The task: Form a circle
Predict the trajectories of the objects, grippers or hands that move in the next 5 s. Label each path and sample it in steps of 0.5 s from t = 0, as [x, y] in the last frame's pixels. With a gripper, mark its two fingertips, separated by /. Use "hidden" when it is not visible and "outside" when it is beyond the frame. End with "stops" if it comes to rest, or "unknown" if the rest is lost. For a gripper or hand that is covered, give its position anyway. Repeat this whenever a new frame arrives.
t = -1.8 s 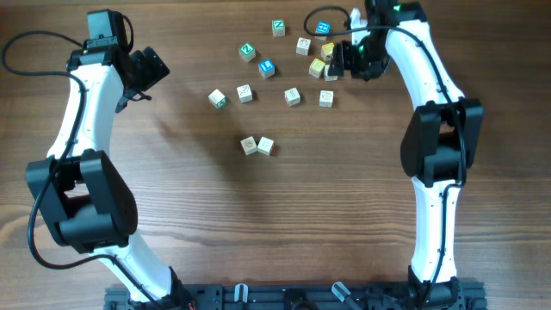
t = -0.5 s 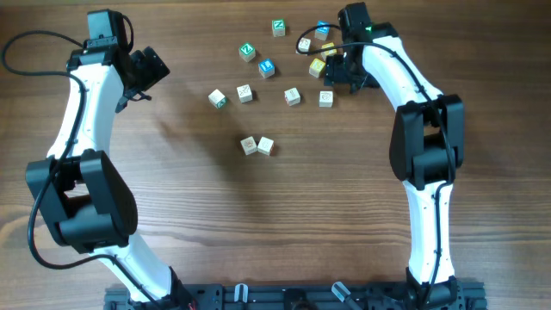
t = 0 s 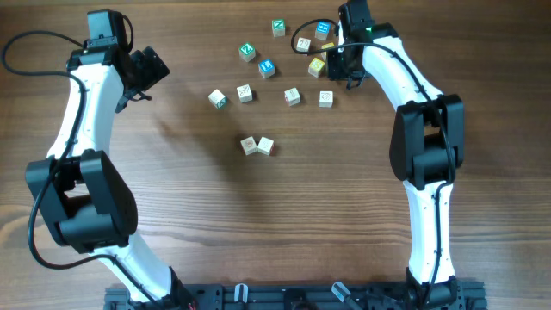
robot's right gripper: [332, 73]/[344, 72] [336, 68]/[346, 68] [358, 23]/[369, 22] [355, 106]/[365, 104] [295, 178]/[303, 173] [284, 175]/[291, 169] [270, 177]/[301, 152] [305, 185]/[305, 184] [293, 174]/[294, 174] [284, 176]/[306, 163] [280, 175]/[295, 165]

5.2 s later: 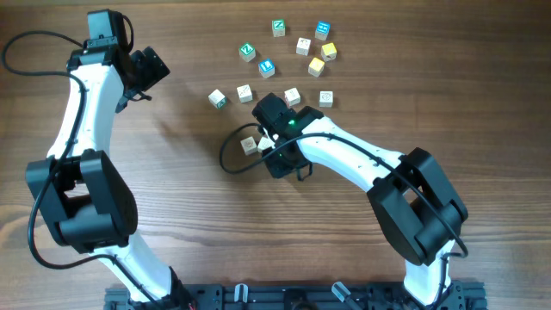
robot's right gripper: [277, 169]/[287, 164] [267, 172]/[290, 165] [271, 170]/[283, 166] [271, 168]/[284, 165] [270, 166]/[283, 163] [270, 165]/[282, 163] [270, 166]/[283, 163] [270, 166]/[283, 163] [267, 163]/[284, 159] [263, 130]/[286, 127] [282, 128]/[319, 124]

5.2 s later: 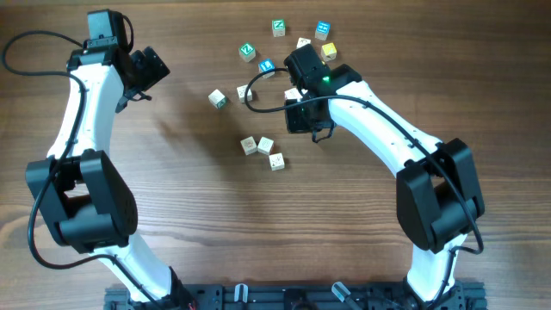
robot's right gripper: [300, 125]/[300, 125] [284, 116]/[284, 116] [307, 162]/[307, 162] [296, 164]/[296, 164] [291, 164]/[291, 164] [287, 166]/[288, 166] [285, 166]/[285, 166] [292, 162]/[293, 162] [244, 77]/[244, 77] [235, 118]/[236, 118] [247, 124]/[249, 123]

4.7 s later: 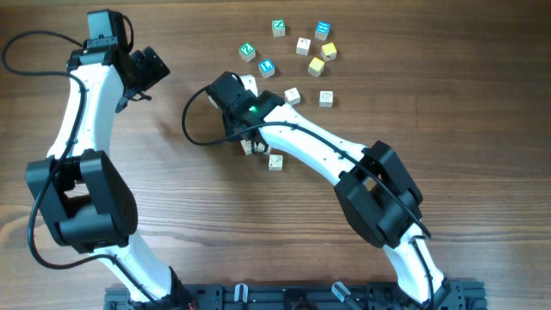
robot's right gripper: [245, 122]/[246, 122] [236, 122]/[248, 117] [230, 140]/[254, 127] [227, 149]/[250, 135] [225, 152]/[247, 137] [232, 147]/[248, 136] [235, 148]/[248, 138] [238, 147]/[248, 140] [237, 147]/[250, 137] [237, 127]/[269, 115] [264, 171]/[289, 169]

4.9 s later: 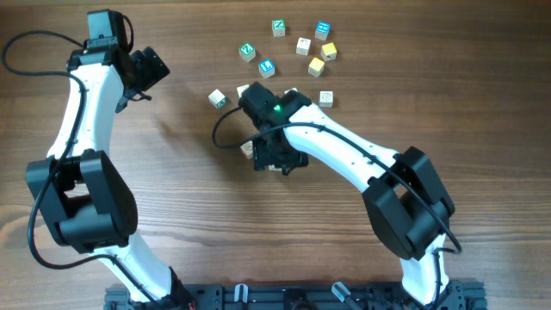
robot's right gripper: [264, 165]/[292, 163] [268, 169]/[283, 168] [269, 168]/[282, 167] [269, 166]/[281, 166] [265, 167]/[285, 165] [267, 134]/[288, 133] [238, 140]/[258, 130] [224, 138]/[240, 125] [243, 127]/[261, 116] [277, 81]/[305, 73] [273, 90]/[300, 78]

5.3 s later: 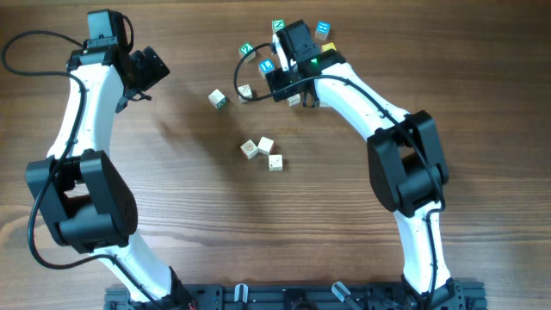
robot's right gripper: [275, 85]/[303, 73] [304, 46]/[328, 52] [311, 56]/[334, 64] [316, 63]/[331, 67] [315, 62]/[331, 64] [318, 61]/[328, 62] [278, 72]/[289, 69] [206, 160]/[214, 152] [216, 180]/[223, 172] [227, 174]/[237, 163] [222, 172]/[235, 158]

